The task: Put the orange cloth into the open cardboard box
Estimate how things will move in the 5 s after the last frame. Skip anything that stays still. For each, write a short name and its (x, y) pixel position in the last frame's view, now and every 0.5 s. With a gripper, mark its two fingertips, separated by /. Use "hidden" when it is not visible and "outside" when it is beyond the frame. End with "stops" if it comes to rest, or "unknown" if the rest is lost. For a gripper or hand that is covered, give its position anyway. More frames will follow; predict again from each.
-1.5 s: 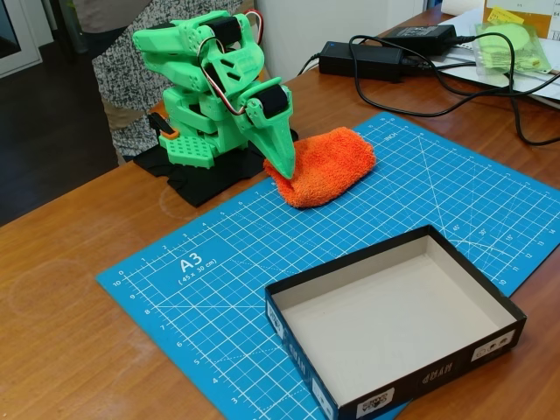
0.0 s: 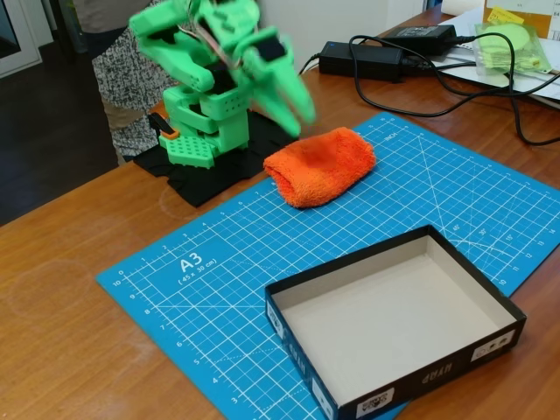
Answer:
orange cloth: (320, 167) (320, 167) (320, 167) (320, 167) (318, 166) (310, 166) (318, 154) (336, 196) (348, 240) (359, 270) (370, 297)
gripper: (295, 147)/(304, 141) (353, 105)/(371, 101) (351, 147)/(381, 157) (333, 129)/(369, 133) (323, 161)/(357, 180) (323, 167)/(329, 170) (330, 145)/(334, 147) (358, 163)/(363, 165) (373, 229)/(377, 231) (375, 266)/(385, 272) (363, 265)/(401, 287)

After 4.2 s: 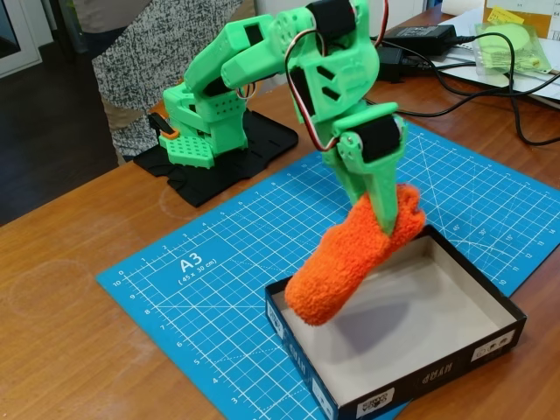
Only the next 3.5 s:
orange cloth: (352, 254) (363, 281) (375, 308) (382, 324) stops
gripper: (379, 236)/(383, 238) (372, 277)/(405, 296) (342, 210)/(355, 216) (274, 172)/(278, 170) (281, 180)/(281, 180) stops

